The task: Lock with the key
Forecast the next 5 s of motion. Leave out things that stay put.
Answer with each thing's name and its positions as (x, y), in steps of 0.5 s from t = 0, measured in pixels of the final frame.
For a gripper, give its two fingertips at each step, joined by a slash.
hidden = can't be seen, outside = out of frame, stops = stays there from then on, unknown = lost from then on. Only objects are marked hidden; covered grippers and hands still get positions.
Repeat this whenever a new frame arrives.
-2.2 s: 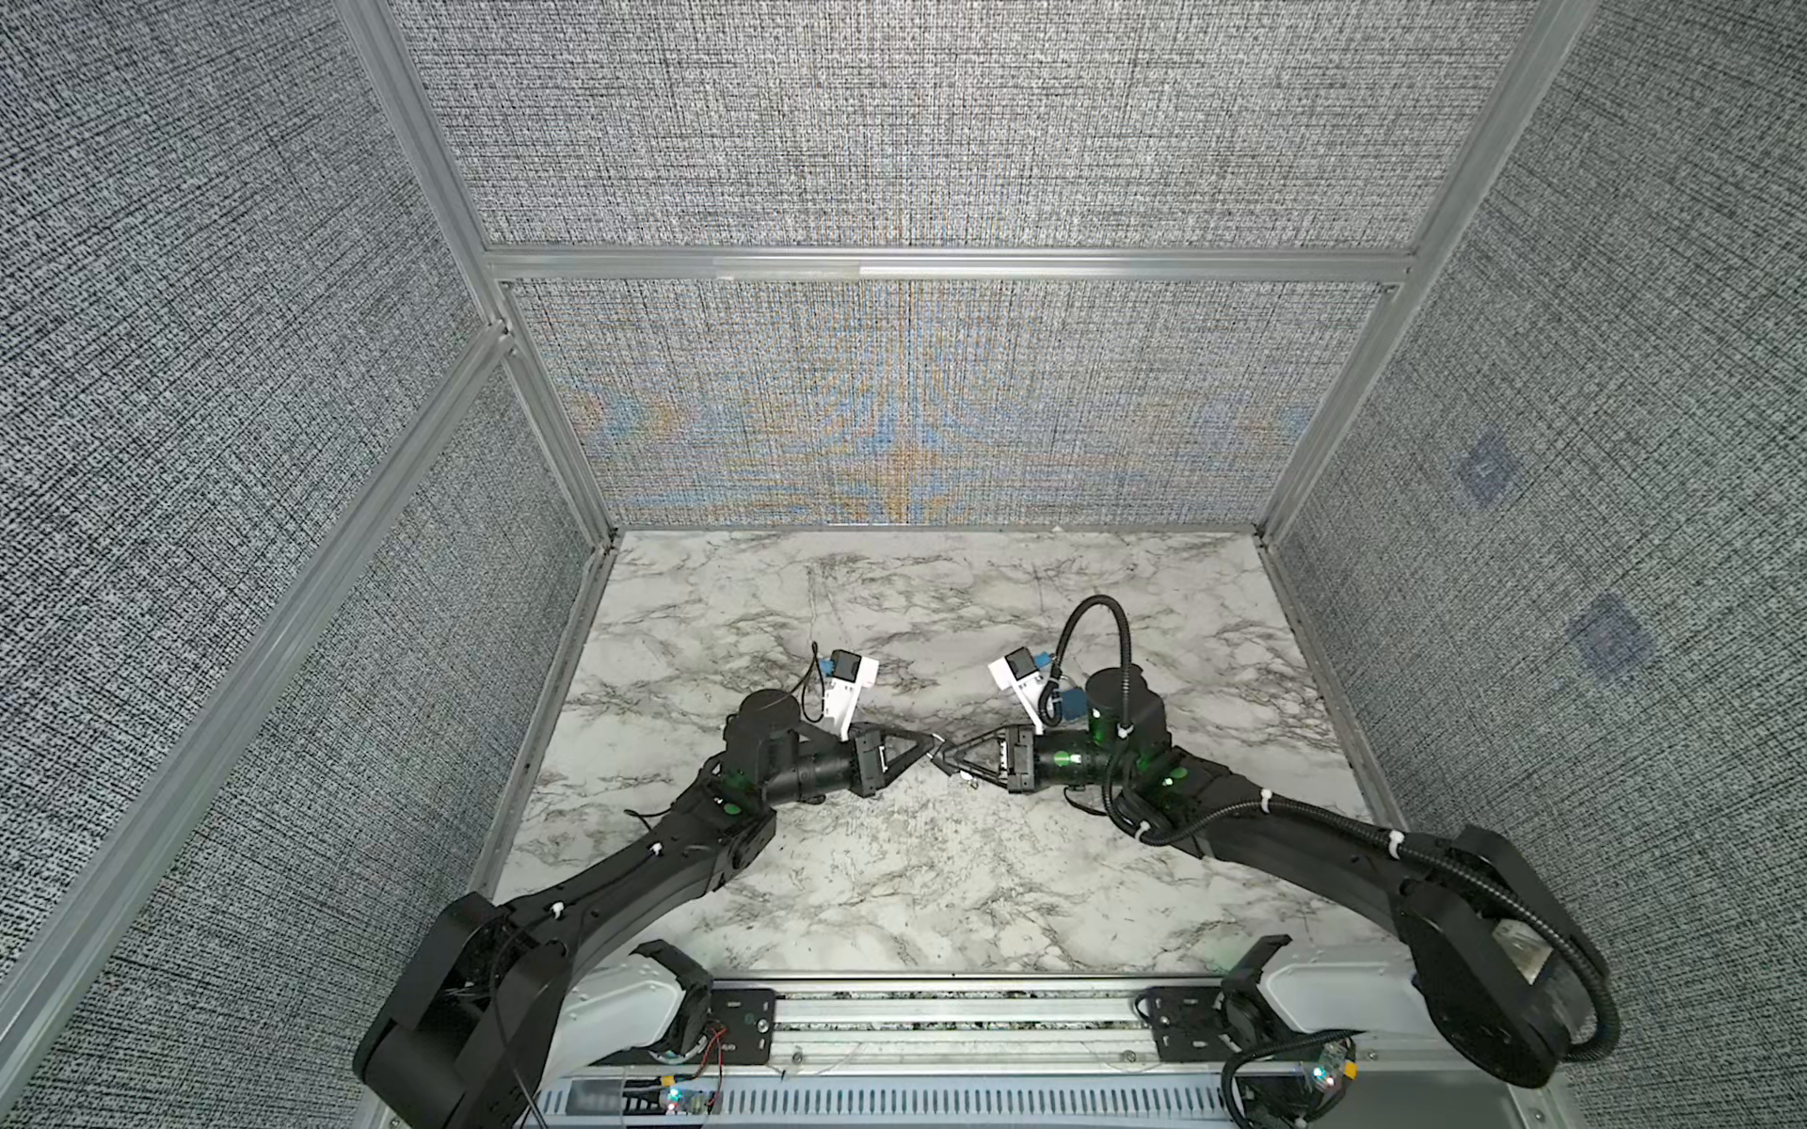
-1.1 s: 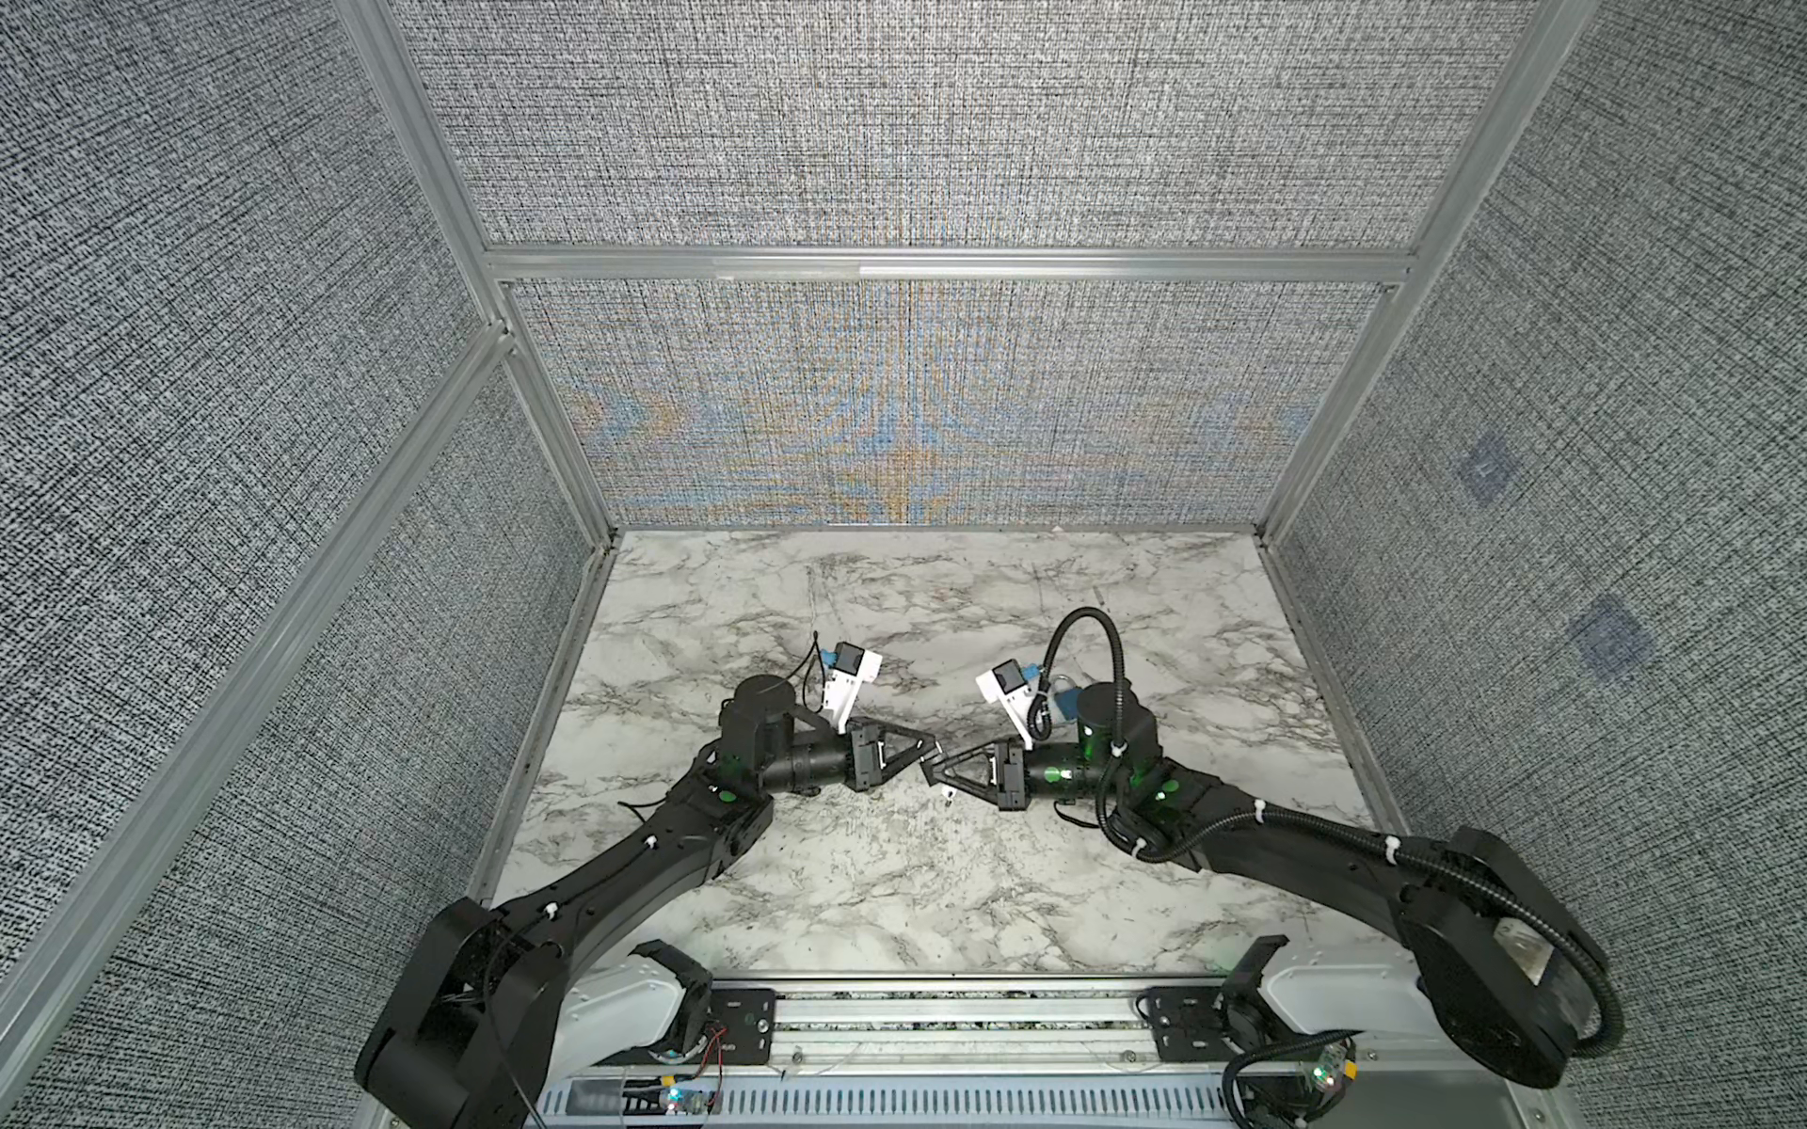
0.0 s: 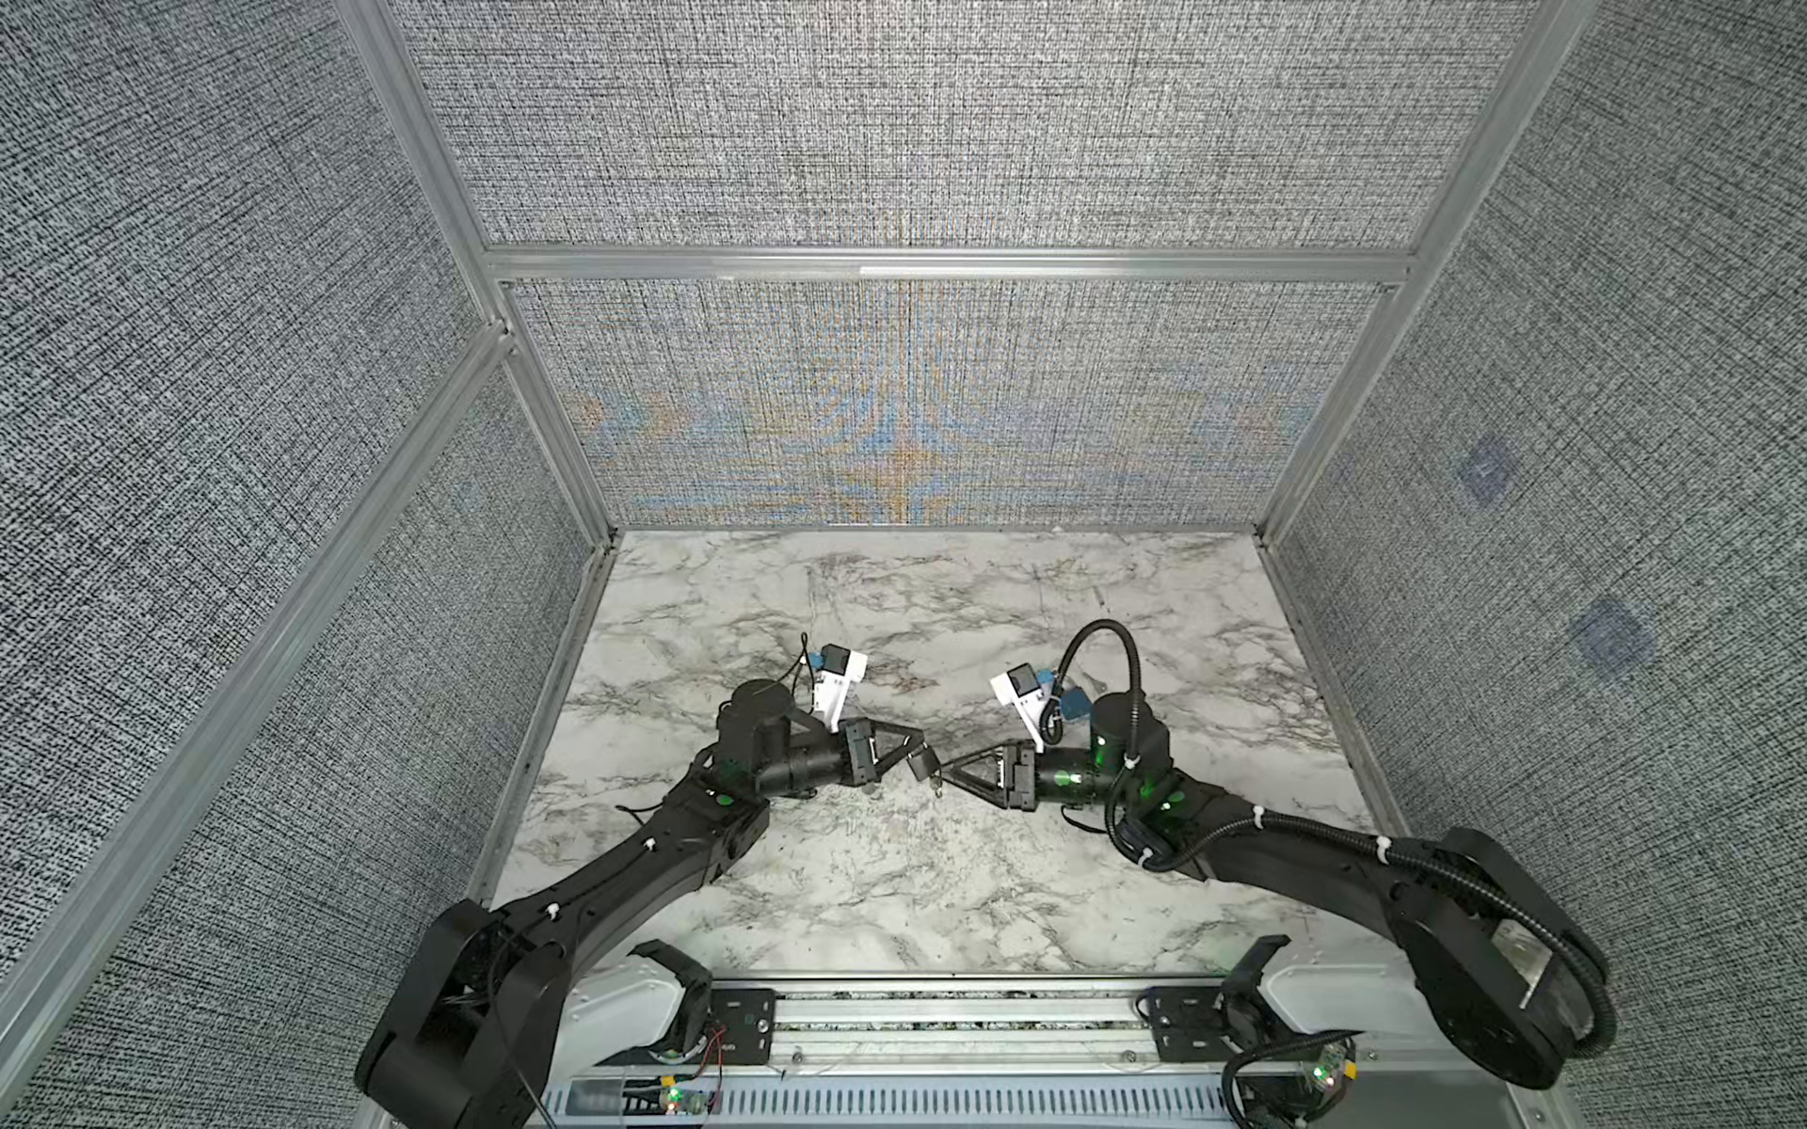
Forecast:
black padlock: (923, 759) (921, 749) (917, 745) (909, 743) (896, 729) (893, 730) (927, 775) (980, 805) (1018, 837) (1023, 846) (1025, 852)
small silver key: (937, 785) (935, 774) (931, 769) (927, 766) (926, 766) (951, 756) (1036, 747) (1079, 781) stops
robot's left gripper: (921, 737)/(922, 737) (921, 729)/(921, 729) (910, 723)/(911, 723) (901, 722)/(902, 722) (886, 715)/(887, 715) (877, 696)/(877, 696) (924, 755)/(925, 755) (984, 780)/(985, 780) (1024, 819)/(1026, 819) (1030, 837)/(1031, 837) (1019, 834)/(1030, 832)
robot's right gripper: (940, 772)/(947, 769) (929, 770)/(934, 768) (923, 773)/(924, 772) (927, 771)/(927, 771) (930, 769)/(930, 769) (943, 778)/(943, 778) (1039, 753)/(1039, 753) (1087, 795)/(1088, 796) stops

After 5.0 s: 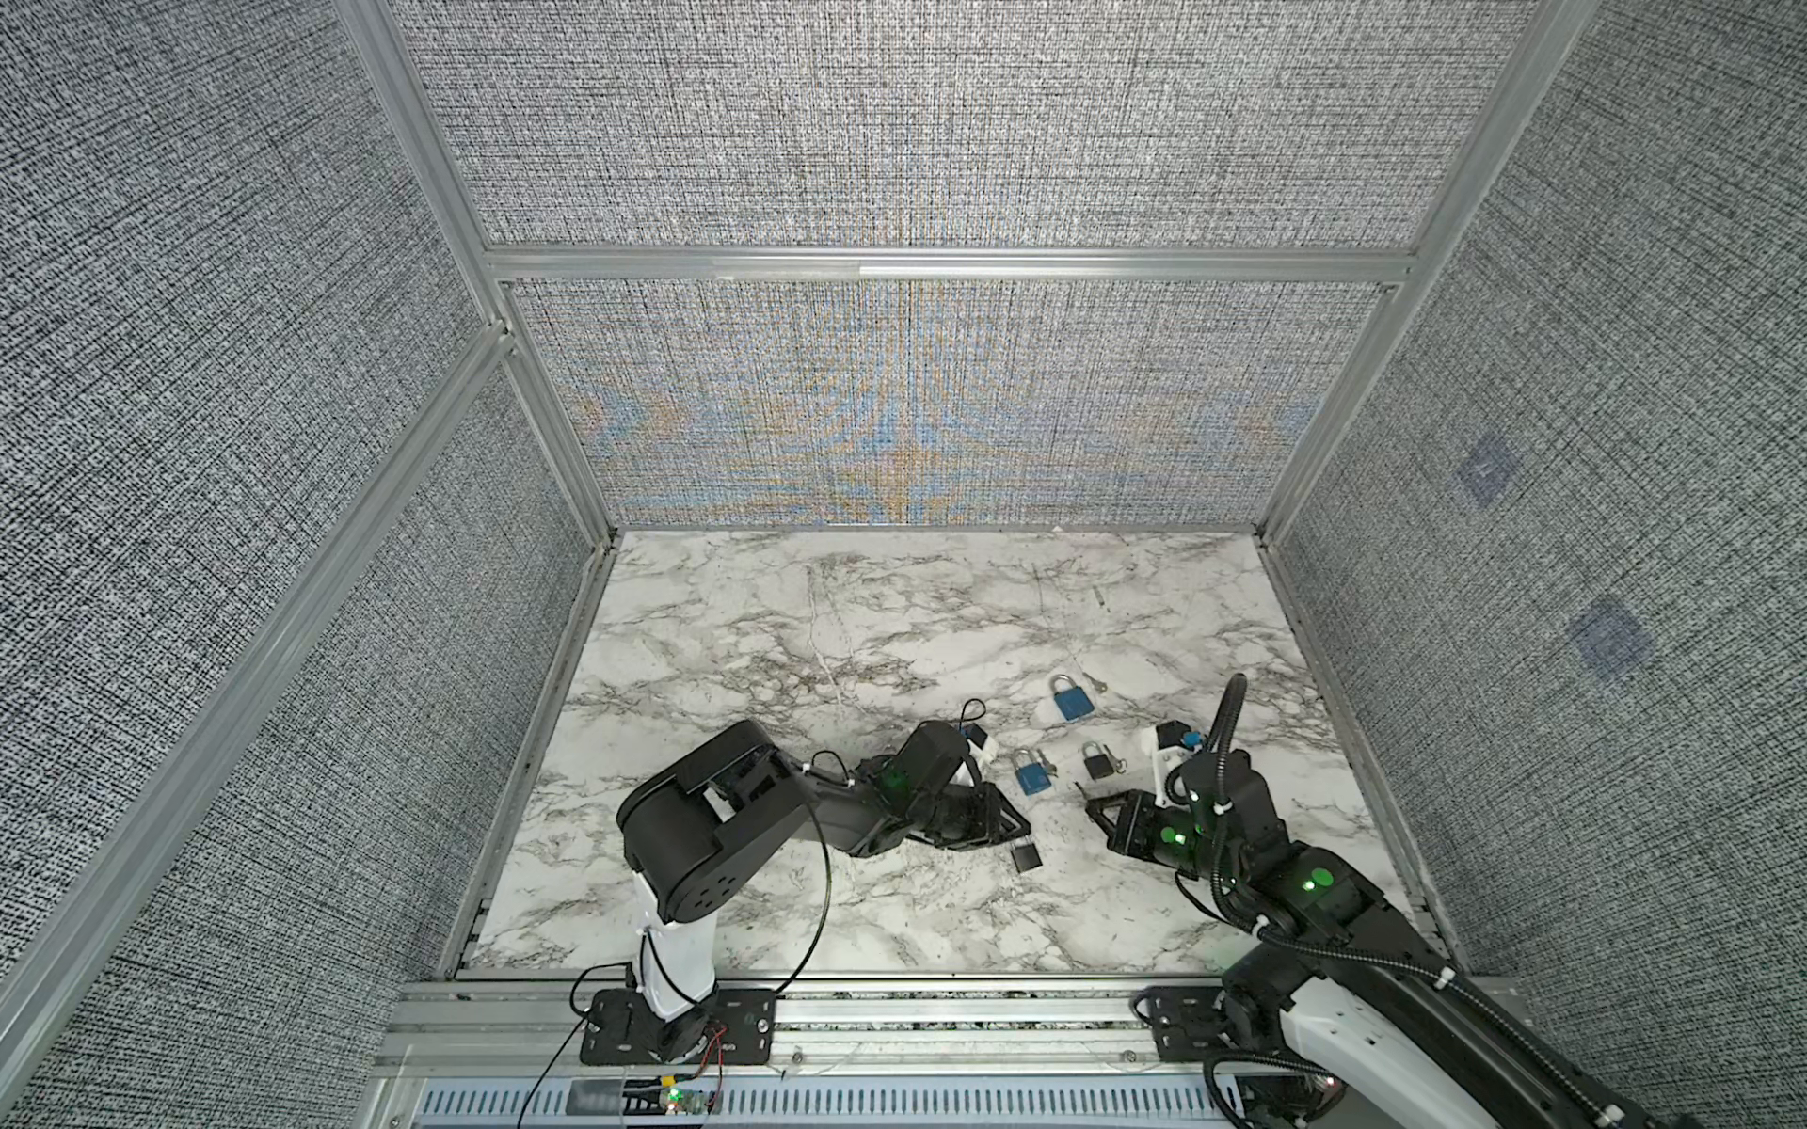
small silver key: (1081, 793) (1059, 810) (1049, 830) (1042, 838) hidden hidden hidden (1045, 852) stops
robot's left gripper: (1018, 833)/(1030, 830) (996, 807)/(1008, 805) (950, 764)/(964, 763) (936, 773)/(949, 771) (926, 767)/(940, 765) (848, 736)/(869, 731) (773, 728)/(798, 717) stops
robot's right gripper: (1088, 808)/(1088, 808) (1066, 824)/(1066, 824) (1054, 845)/(1054, 845) (1046, 848)/(1048, 848) (1035, 833)/(1052, 837) (997, 793)/(1018, 793) (895, 755)/(932, 752) (844, 758)/(881, 758) stops

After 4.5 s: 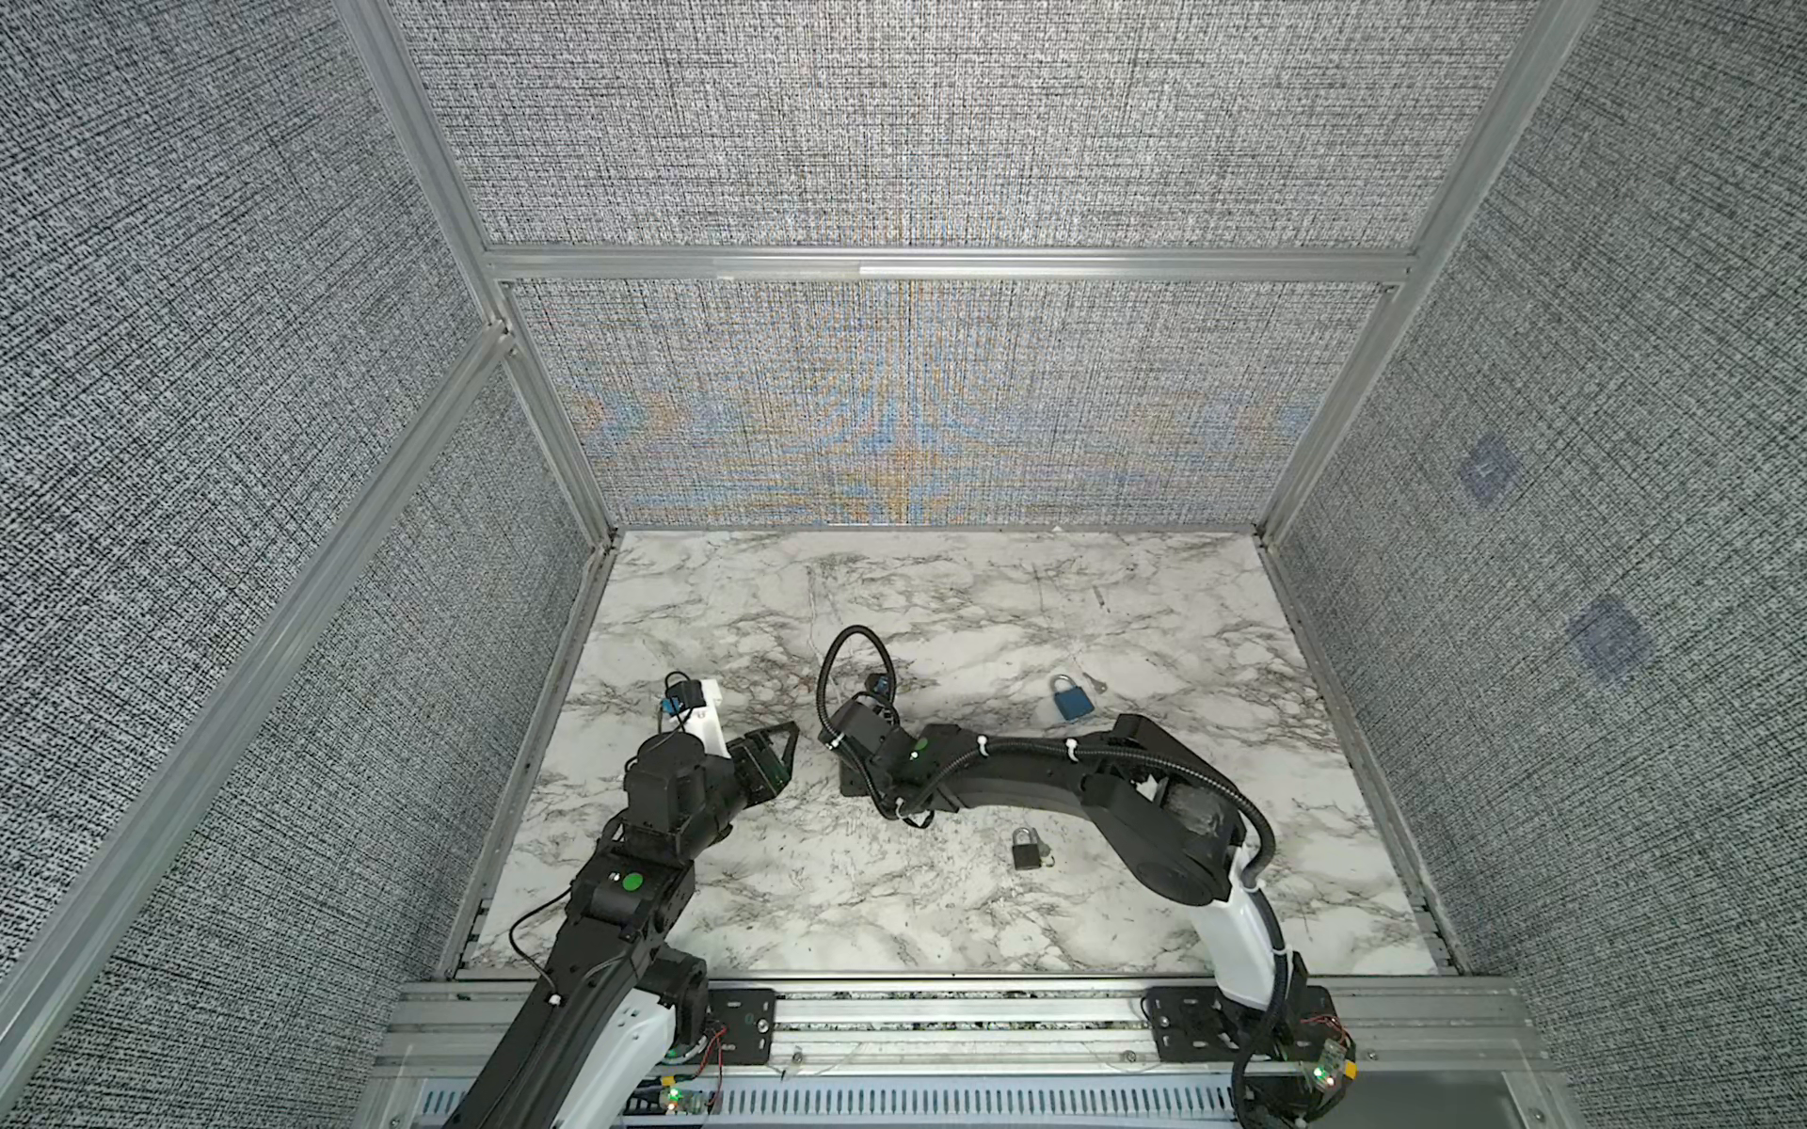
robot's left gripper: (771, 737)/(795, 727) (770, 740)/(795, 729) (760, 734)/(785, 723) (763, 739)/(788, 728) (786, 746)/(809, 736) (800, 750)/(821, 743) (800, 750)/(822, 744) (825, 770)/(841, 764) (865, 771)/(879, 767) (893, 772)/(905, 770) (901, 772)/(909, 770)
robot's right gripper: (852, 762)/(877, 761) (852, 767)/(877, 763) (857, 766)/(879, 762) (873, 769)/(888, 766) (896, 784)/(911, 780) (907, 808)/(930, 799) (908, 808)/(922, 802) (908, 792)/(922, 785) (891, 801)/(905, 793) stops

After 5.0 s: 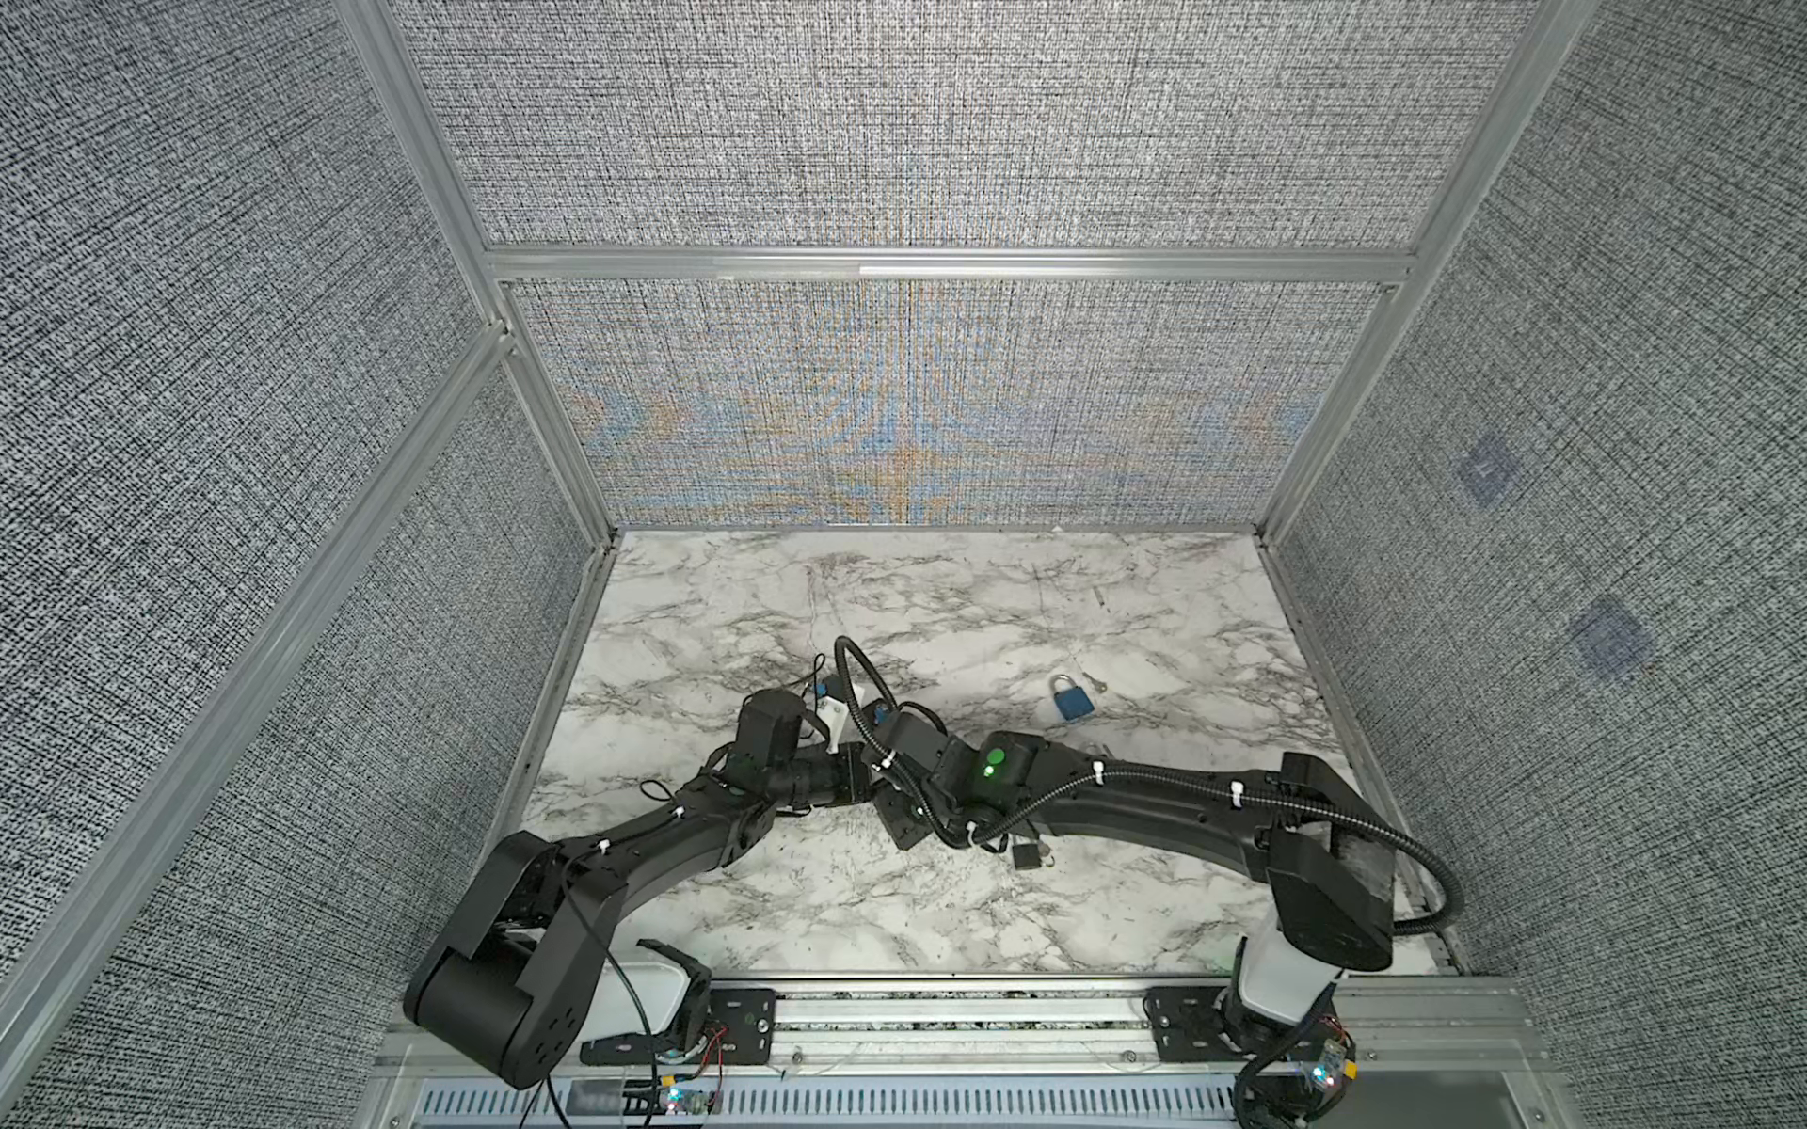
robot's left gripper: (901, 772)/(909, 770) (912, 770)/(912, 770) (907, 768)/(908, 767) (899, 746)/(900, 746) (903, 729)/(903, 729) (903, 733)/(903, 732) (906, 728)/(907, 727) (906, 726)/(907, 726) (904, 723)/(905, 723) (905, 717)/(906, 716) (897, 708)/(909, 708)
robot's right gripper: (886, 803)/(900, 794) (887, 803)/(901, 794) (879, 813)/(922, 786) (934, 819)/(970, 800) (904, 794)/(938, 772) (902, 769)/(921, 757) (892, 763)/(910, 751) (894, 761)/(908, 752) (894, 759)/(905, 752) (901, 756)/(904, 754) (920, 796)/(922, 794)

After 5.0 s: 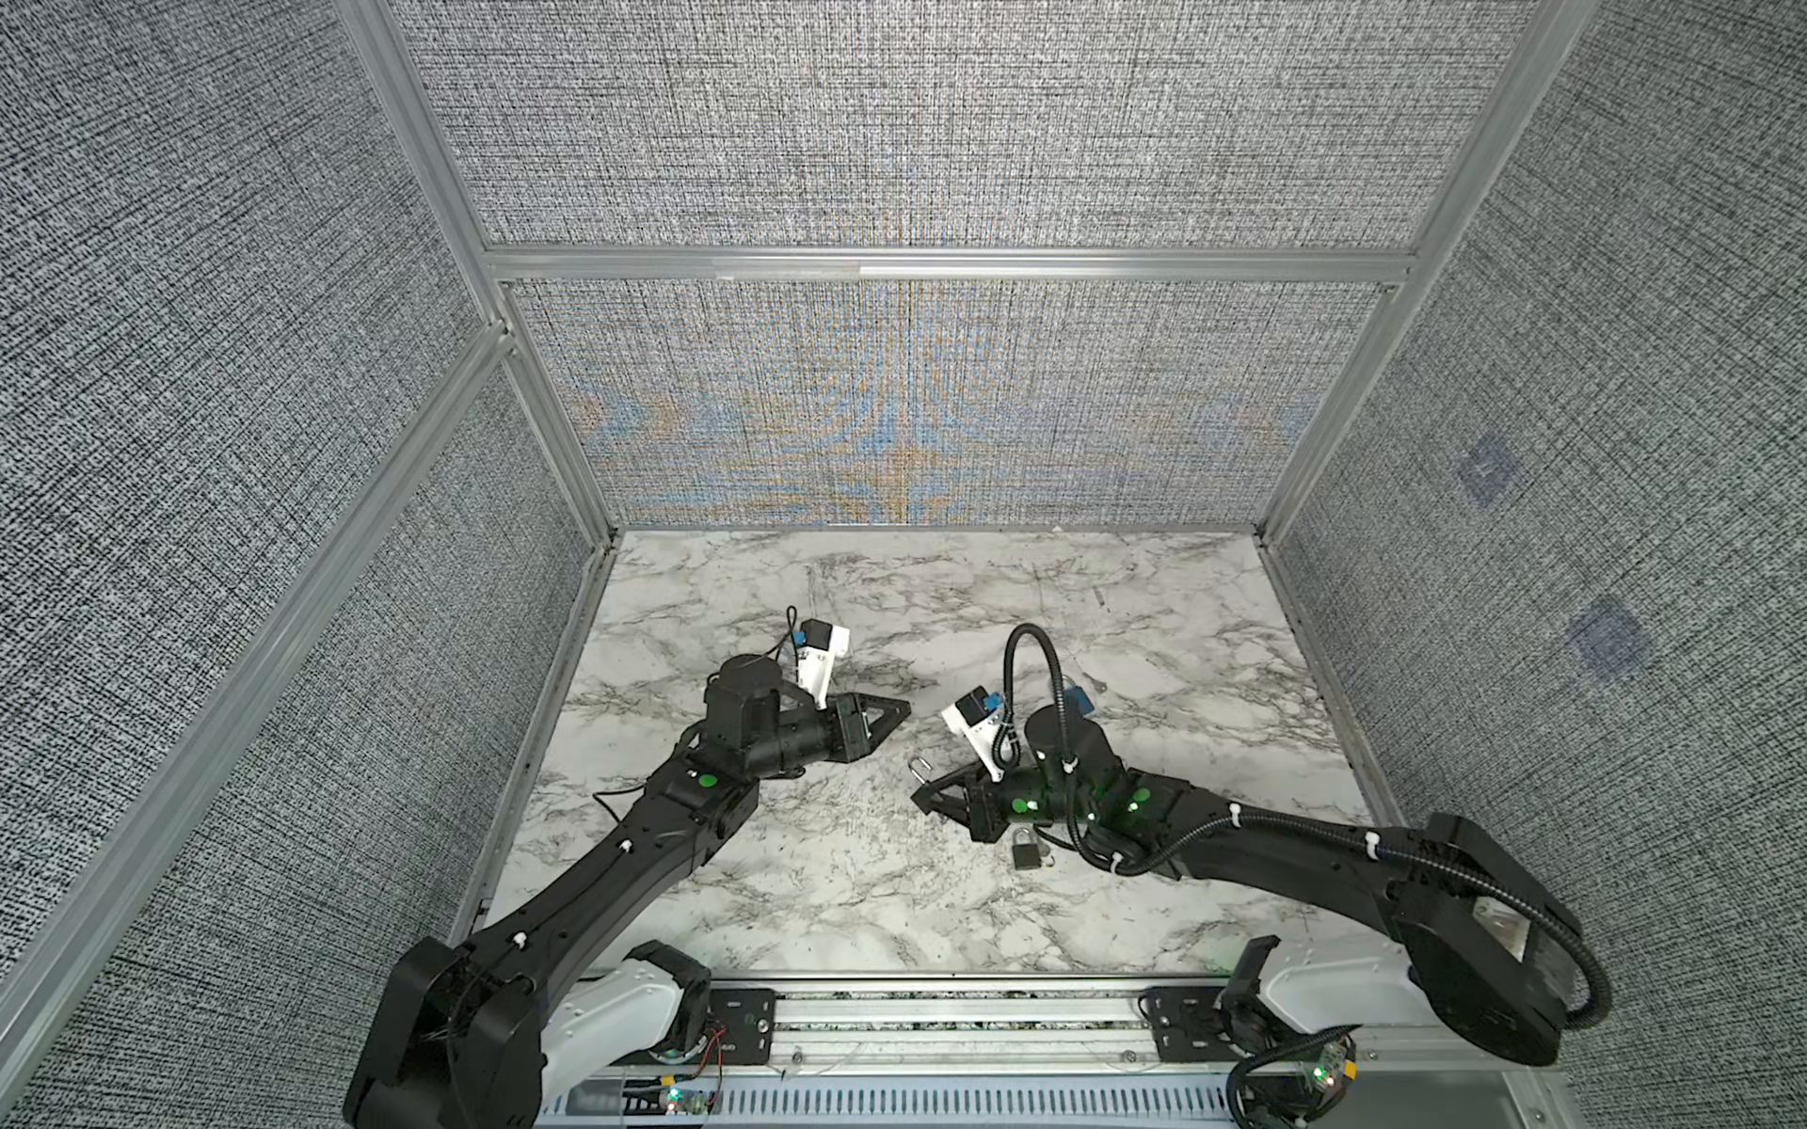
robot's left gripper: (897, 708)/(909, 708) (924, 745)/(929, 746) (923, 755)/(930, 758) stops

